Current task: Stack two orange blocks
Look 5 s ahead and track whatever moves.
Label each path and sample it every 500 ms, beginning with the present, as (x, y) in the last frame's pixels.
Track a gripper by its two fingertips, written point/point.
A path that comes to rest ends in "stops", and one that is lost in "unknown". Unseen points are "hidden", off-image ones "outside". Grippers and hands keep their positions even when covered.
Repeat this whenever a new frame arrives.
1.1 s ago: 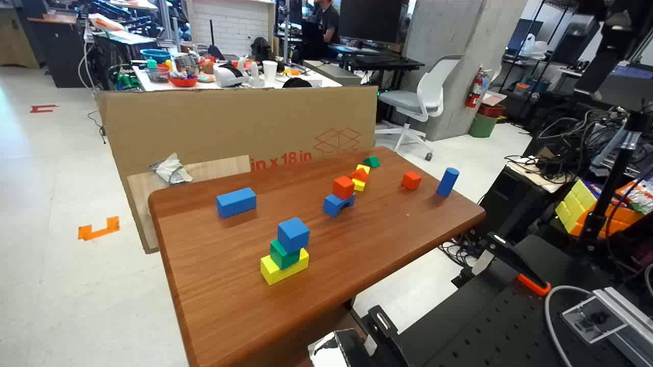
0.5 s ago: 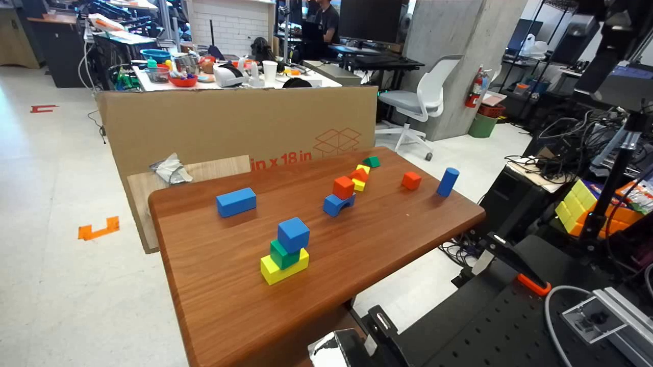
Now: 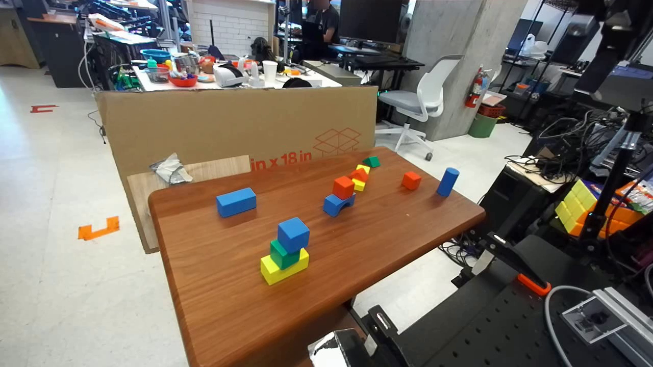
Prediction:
gripper: (586, 90)/(564, 67) (585, 90)/(563, 67) (535, 83)/(505, 68) (454, 99)/(423, 97) (414, 122)/(388, 128) (392, 136)/(371, 150) (374, 147)/(354, 161) (374, 157)/(354, 171) (371, 163)/(352, 176) (369, 168)/(351, 181) (364, 173)/(357, 179)

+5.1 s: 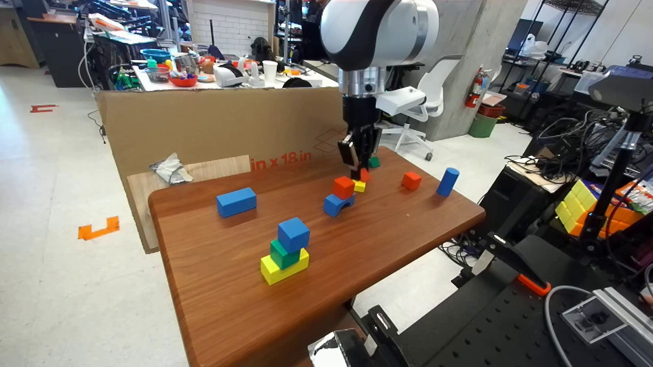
orange triangular block: (360, 175) (363, 172) (396, 163) (425, 159) (430, 164) (426, 168) (422, 171) (417, 173) stops
gripper: (364, 173)/(357, 178) (367, 170)/(360, 175) (392, 154)/(385, 158) (430, 158)/(423, 162) (433, 163)/(426, 167) (429, 167)/(422, 171) (424, 170)/(418, 174) (420, 172)/(413, 176) stops

